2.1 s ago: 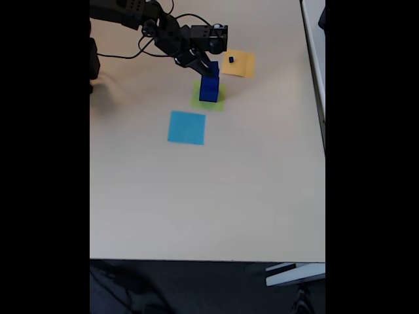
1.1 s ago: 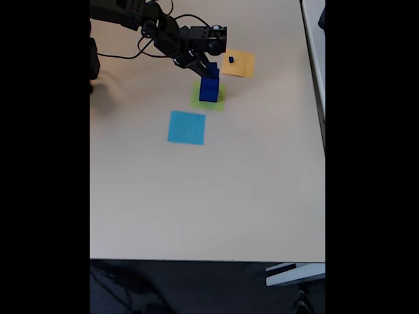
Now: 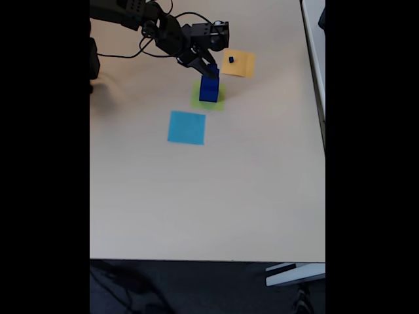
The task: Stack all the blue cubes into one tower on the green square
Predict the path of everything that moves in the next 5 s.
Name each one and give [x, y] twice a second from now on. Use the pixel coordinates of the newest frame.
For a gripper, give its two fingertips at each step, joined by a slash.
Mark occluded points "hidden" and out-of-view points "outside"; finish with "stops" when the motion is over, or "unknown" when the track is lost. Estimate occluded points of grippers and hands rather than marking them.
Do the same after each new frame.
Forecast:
gripper: [217, 67]/[217, 78] [231, 53]/[232, 63] [250, 30]/[253, 40] [247, 26]/[250, 39] [240, 30]/[242, 43] [238, 39]/[241, 50] [233, 52]/[235, 63] [233, 54]/[234, 63] [233, 55]/[234, 61] stops

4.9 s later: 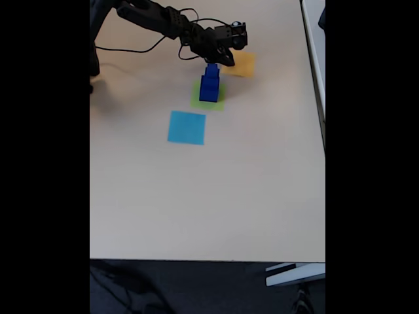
gripper: [235, 57]/[236, 62] [234, 56]/[235, 59] [234, 56]/[234, 58] [235, 55]/[236, 56] [241, 46]/[241, 47] [243, 41]/[243, 42] [236, 41]/[237, 43] [232, 42]/[233, 44] [226, 53]/[226, 54] [222, 52]/[223, 53] [221, 57]/[221, 58]

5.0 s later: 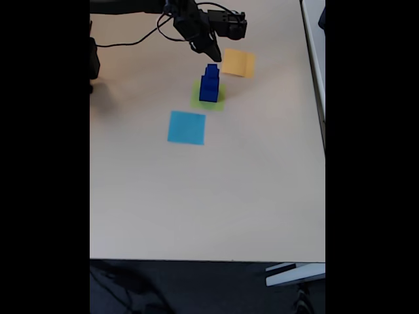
gripper: [221, 57]/[221, 58] [220, 63]/[220, 64] [220, 63]/[220, 64] [219, 63]/[220, 65] [219, 63]/[220, 67] [221, 63]/[222, 66] [239, 33]/[240, 35] [233, 18]/[233, 18] [216, 31]/[216, 31] [212, 37]/[212, 37] [209, 42]/[209, 42]

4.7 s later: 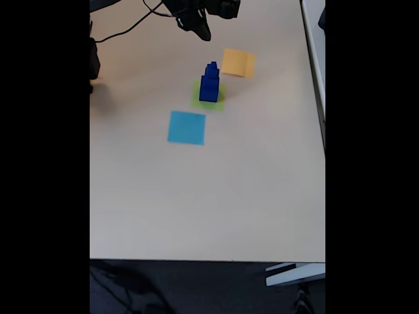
gripper: [211, 39]/[211, 39] [209, 42]/[209, 42] [209, 42]/[209, 42] [209, 42]/[209, 42] [203, 35]/[203, 35] [188, 33]/[188, 33] [181, 43]/[181, 43] [174, 56]/[174, 56] [173, 63]/[173, 63] [171, 60]/[171, 60] [164, 70]/[164, 70]

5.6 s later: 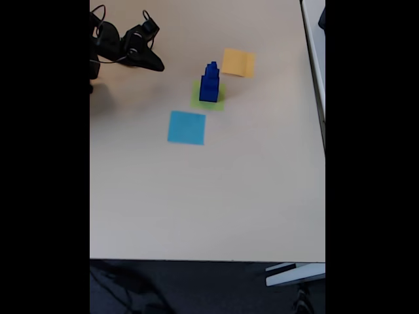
gripper: [162, 73]/[162, 73] [161, 76]/[161, 76] [163, 73]/[163, 73] [162, 71]/[162, 71] [155, 77]/[155, 77] [150, 78]/[150, 78] stops

